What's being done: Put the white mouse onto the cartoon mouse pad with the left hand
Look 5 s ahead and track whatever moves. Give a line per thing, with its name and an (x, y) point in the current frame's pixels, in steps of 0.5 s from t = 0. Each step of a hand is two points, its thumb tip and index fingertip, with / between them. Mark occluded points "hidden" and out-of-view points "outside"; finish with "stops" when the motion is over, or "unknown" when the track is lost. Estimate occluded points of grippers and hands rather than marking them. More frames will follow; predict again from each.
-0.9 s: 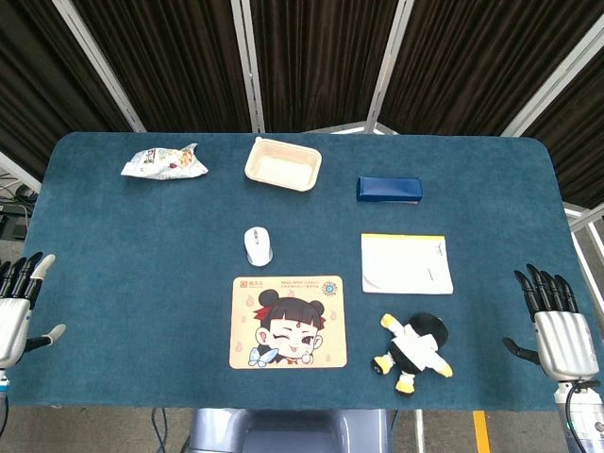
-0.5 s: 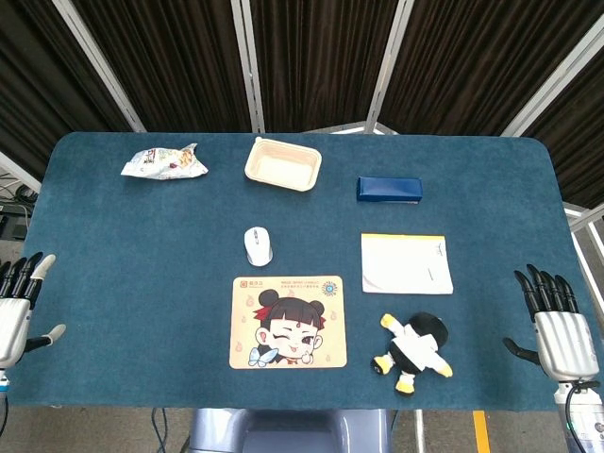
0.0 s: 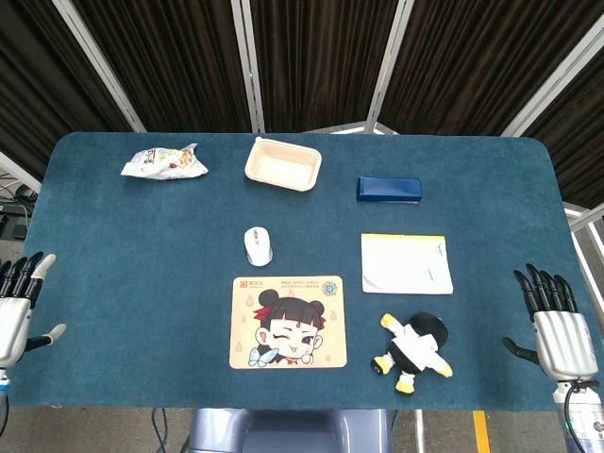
white computer mouse: (258, 246) (258, 246) (258, 246) (258, 246) (258, 246) (258, 246) (258, 246) (257, 248) (267, 263) (287, 298) (289, 313)
left robot hand: (64, 327)/(53, 257) (65, 327)/(55, 257) (108, 291)/(121, 237) (153, 264)/(184, 225) (200, 253)/(233, 222) (232, 251)/(267, 223) (246, 254)/(280, 229) (246, 256)/(279, 234) (257, 271)/(290, 251) (276, 304)/(311, 287) (278, 322)/(315, 305)

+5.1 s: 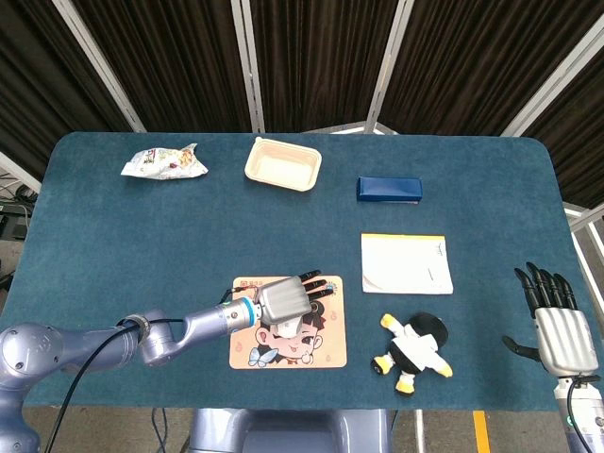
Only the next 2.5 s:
left robot hand: (277, 325)/(315, 308) (285, 323)/(321, 309) (261, 293)/(300, 269) (151, 270)/(175, 215) (80, 312)/(83, 250) (70, 315)/(64, 254)

